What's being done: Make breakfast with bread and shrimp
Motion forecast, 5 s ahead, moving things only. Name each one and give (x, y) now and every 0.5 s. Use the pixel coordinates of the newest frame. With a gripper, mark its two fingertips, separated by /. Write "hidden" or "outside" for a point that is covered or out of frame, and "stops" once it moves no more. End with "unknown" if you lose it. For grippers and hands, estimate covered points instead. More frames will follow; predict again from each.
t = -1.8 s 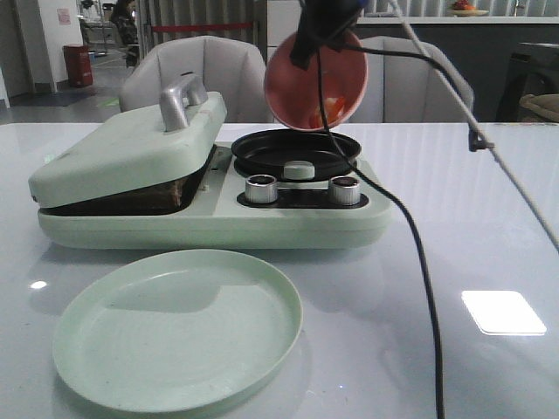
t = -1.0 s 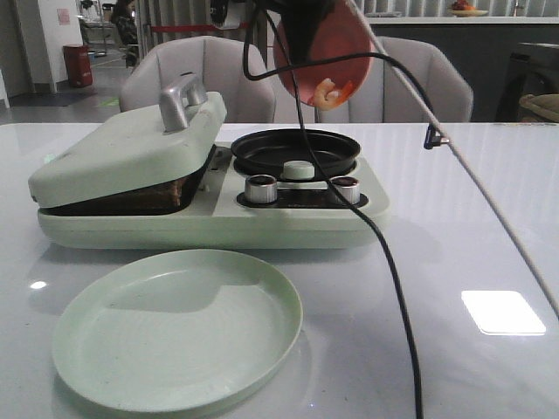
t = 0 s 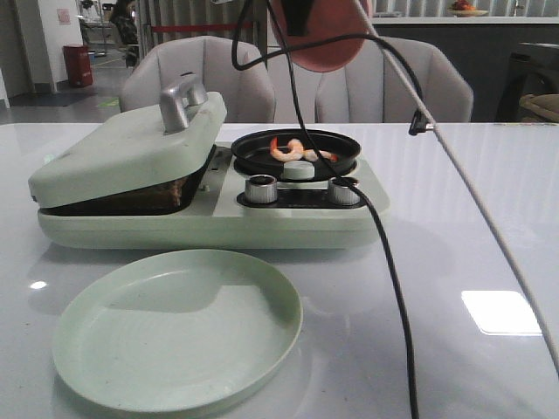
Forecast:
pink bowl: (321, 21) (315, 54) (394, 23) (459, 10) (475, 84) (491, 158) (488, 209) (486, 234) stops
robot's right gripper: outside outside outside outside (549, 38)/outside (553, 143)/outside (542, 204)/outside (522, 224)/outside (529, 121)/outside outside outside

